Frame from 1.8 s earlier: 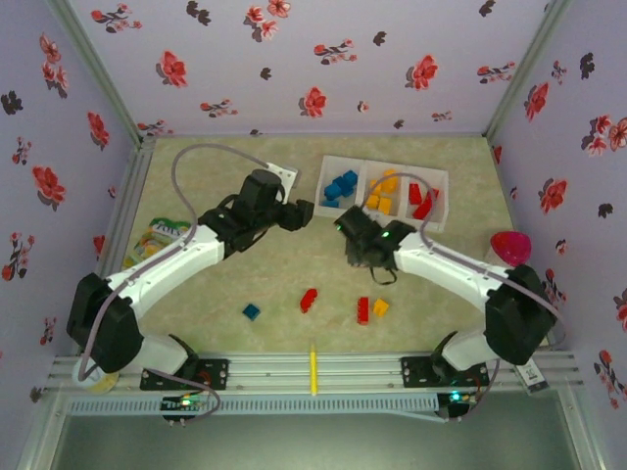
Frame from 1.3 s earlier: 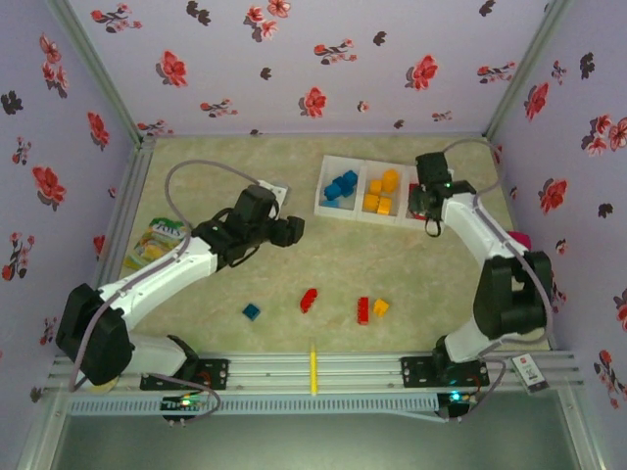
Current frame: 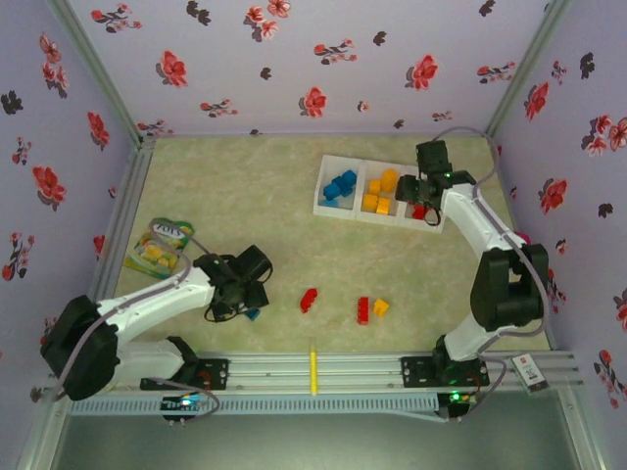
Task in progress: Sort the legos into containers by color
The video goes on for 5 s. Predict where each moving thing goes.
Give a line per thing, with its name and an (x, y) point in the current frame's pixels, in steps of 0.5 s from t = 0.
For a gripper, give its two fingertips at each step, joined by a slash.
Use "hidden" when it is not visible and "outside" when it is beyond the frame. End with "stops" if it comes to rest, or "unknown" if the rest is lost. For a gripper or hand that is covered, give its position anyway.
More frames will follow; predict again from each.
blue square lego brick: (251, 311) (251, 311) (253, 308) hidden hidden hidden (344, 184) stops
robot's left gripper: (229, 311)/(258, 301) (242, 318)/(268, 310) (247, 315)/(260, 311) (266, 253)/(279, 251) (306, 185)/(317, 185) (327, 175)/(338, 176) (329, 168)/(348, 171) (317, 162)/(341, 166) (286, 206)/(310, 219) (294, 241)/(312, 260) (298, 241)/(315, 262)
robot's right gripper: (405, 192)/(426, 196) (405, 198)/(428, 202) (402, 212)/(424, 215) (397, 227)/(419, 229) (393, 245)/(415, 246) (383, 267)/(405, 269) (380, 289)/(404, 295) (375, 294)/(399, 303) (369, 297)/(391, 306) (373, 302)/(386, 307) (387, 271)/(397, 275)

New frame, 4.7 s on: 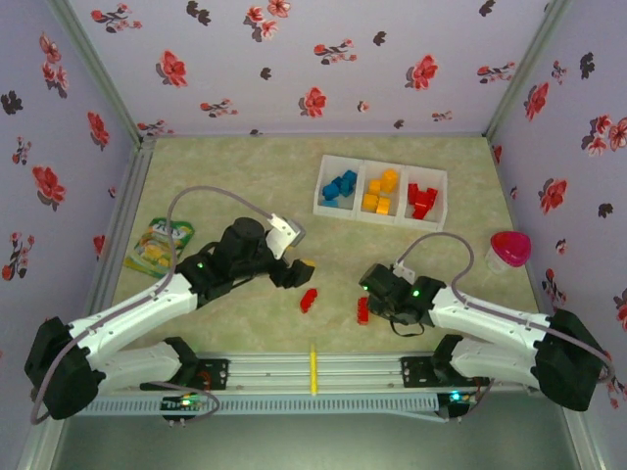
yellow square lego brick: hidden hidden hidden (382, 186) (377, 191) (373, 196) stops
long red lego brick: (362, 310) (362, 310) (362, 310) (362, 310) (362, 310) (362, 310) (362, 310) (362, 310) (369, 292) (395, 251) (420, 209)
robot's left gripper: (297, 245)/(315, 265) (297, 238)/(314, 259) (298, 237)/(316, 258) (298, 240)/(316, 257) (292, 249)/(311, 264) (294, 270)/(312, 284) (305, 277)/(320, 292) (307, 277)/(321, 292) (312, 267)/(326, 283) (322, 235)/(338, 253) (304, 221)/(325, 236)
robot's right gripper: (376, 301)/(385, 305) (401, 236)/(411, 240) (404, 194)/(413, 197) (378, 174)/(387, 176) (372, 176)/(387, 178) (371, 223)/(391, 223) (360, 294)/(381, 295) (355, 304)/(369, 305) (360, 302)/(367, 303) (396, 237)/(403, 238) (427, 196)/(434, 198)

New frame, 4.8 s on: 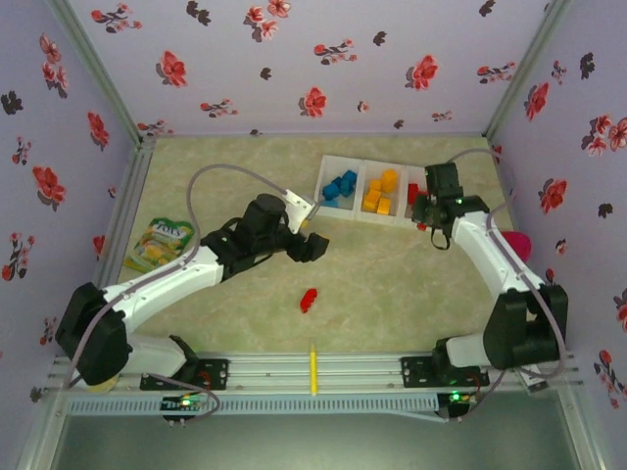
long red lego brick: (422, 216) (416, 197) stops
curved red lego brick: (309, 300) (309, 300) (309, 300) (309, 300) (309, 300) (309, 300) (309, 300) (313, 295) (320, 289) (337, 272) (397, 220)
robot's left gripper: (308, 224)/(327, 239) (300, 221)/(321, 237) (295, 224)/(316, 241) (294, 228)/(315, 244) (291, 257)/(309, 273) (282, 267)/(301, 279) (277, 266)/(297, 278) (275, 267)/(295, 279) (273, 269)/(293, 281) (284, 252)/(304, 265) (303, 223)/(323, 239)
robot's right gripper: (422, 212)/(428, 214) (424, 189)/(430, 190) (413, 184)/(422, 187) (413, 184)/(425, 188) (355, 228)/(371, 225) (311, 286)/(331, 273) (306, 283)/(334, 280) (303, 294)/(325, 294) (304, 298)/(316, 298) (329, 266)/(337, 266) (399, 196)/(406, 198)

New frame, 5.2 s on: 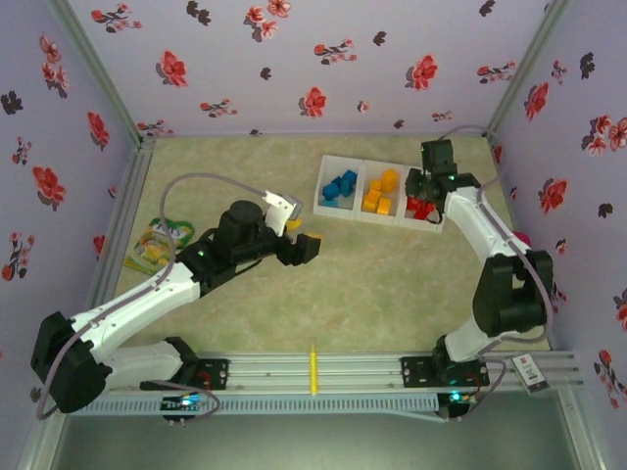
robot's left gripper: (302, 222)/(322, 238) (297, 219)/(319, 234) (296, 221)/(318, 235) (289, 209)/(315, 223) (263, 168)/(300, 183) (218, 166)/(257, 173) (135, 206)/(175, 194) (141, 240)/(176, 226) (154, 233)/(189, 223) (169, 219)/(203, 214) (170, 219)/(203, 214)
robot's right gripper: (414, 186)/(421, 188) (423, 179)/(430, 181) (421, 177)/(433, 180) (425, 172)/(445, 177) (414, 173)/(449, 181) (415, 169)/(451, 175) (424, 182)/(460, 191) (431, 194)/(467, 203) (429, 197)/(464, 205) (425, 201)/(459, 206) (420, 219)/(453, 223)

